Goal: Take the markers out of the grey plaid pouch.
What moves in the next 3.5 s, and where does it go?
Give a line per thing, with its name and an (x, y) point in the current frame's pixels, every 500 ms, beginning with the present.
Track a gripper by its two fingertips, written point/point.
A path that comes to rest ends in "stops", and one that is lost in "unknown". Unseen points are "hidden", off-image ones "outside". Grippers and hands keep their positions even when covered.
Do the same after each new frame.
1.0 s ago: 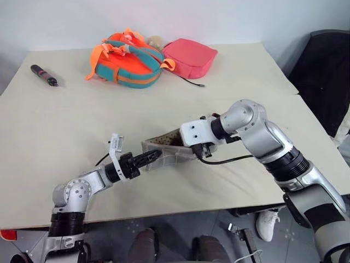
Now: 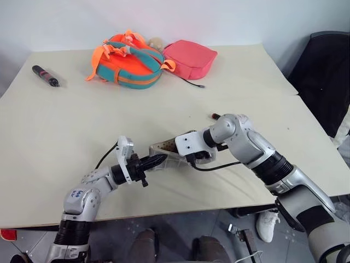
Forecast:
grey plaid pouch: (182, 152) (183, 147) (185, 142) (182, 137) (166, 130) (124, 115) (127, 124) (127, 126)
green highlighter marker: hidden hidden (193, 141) (193, 131) (214, 111) (221, 136) (220, 139) (220, 139)
left gripper: (166, 155)/(167, 157) (167, 152)/(168, 154) (169, 149)/(170, 150) (165, 139)/(166, 141) (146, 133)/(147, 135) (108, 119)/(111, 121) (111, 132)/(125, 148) (85, 150)/(106, 163)
right gripper: (166, 150)/(170, 159) (173, 145)/(175, 152) (182, 137)/(183, 146) (189, 125)/(188, 137) (211, 103)/(207, 115) (218, 132)/(215, 140) (216, 125)/(206, 143) (240, 139)/(227, 157)

